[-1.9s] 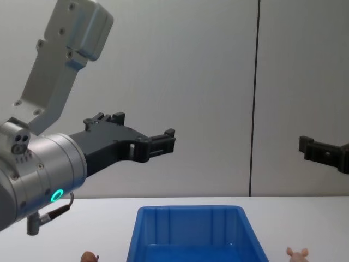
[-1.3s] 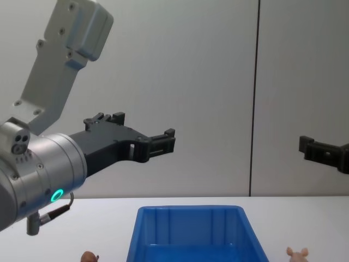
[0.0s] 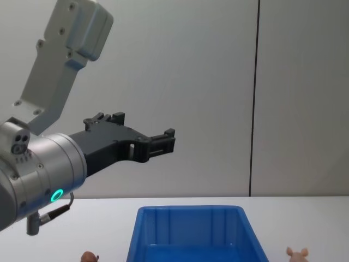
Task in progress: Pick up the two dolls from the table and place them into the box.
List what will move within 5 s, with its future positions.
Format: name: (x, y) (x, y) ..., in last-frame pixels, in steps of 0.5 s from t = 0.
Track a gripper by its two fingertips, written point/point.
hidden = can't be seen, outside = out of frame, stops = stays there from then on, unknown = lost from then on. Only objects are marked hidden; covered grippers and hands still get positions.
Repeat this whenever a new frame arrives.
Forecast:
blue toy figure: hidden hidden hidden hidden (344, 259) (323, 209) (274, 179) (236, 199) hidden hidden hidden
robot's right gripper: outside outside outside outside outside (315, 216)/(329, 209) (266, 180)/(276, 174) (224, 210)/(235, 203) (202, 224)/(229, 209) (211, 217)/(243, 200) (256, 231)/(289, 215)

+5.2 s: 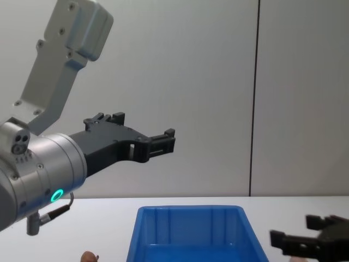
pink toy pig: (298, 258) (298, 258) (298, 258) (293, 258) (293, 243) (299, 218) (260, 192) (202, 251) (179, 258) stops
robot's left gripper: (121, 117)/(168, 134) (121, 117)/(168, 134) (121, 117)/(168, 134) (121, 117)/(168, 134) (121, 117)/(168, 134) (121, 117)/(168, 134) (121, 117)/(168, 134) (121, 117)/(168, 134) (121, 117)/(168, 134) (121, 117)/(168, 134) (101, 131)/(149, 147)
robot's right gripper: (272, 241)/(306, 225) outside/(326, 249) outside outside outside (296, 235)/(310, 228) (260, 194)/(274, 186) (225, 204)/(246, 192) (227, 202)/(262, 183) (263, 198)/(298, 178) (279, 197)/(313, 178)

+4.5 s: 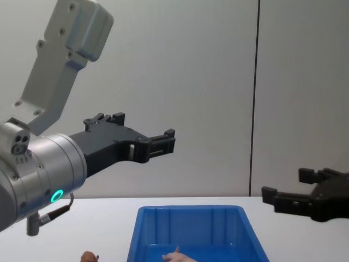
brown toy animal: (89, 259) (89, 259) (89, 259) (89, 259) (89, 259) (89, 259) (89, 259) (90, 259) (90, 258) (90, 258) (89, 214)
robot's left gripper: (121, 117)/(168, 134) (101, 131)/(149, 147) (70, 169)/(120, 184) (57, 203)/(109, 220) (57, 231)/(108, 249) (51, 246)/outside (63, 248)/outside (70, 253)/outside (79, 260)/outside (81, 259)/outside (80, 204)/(100, 214)
robot's right gripper: (263, 198)/(298, 178) (279, 197)/(313, 178) (283, 197)/(317, 177) stops

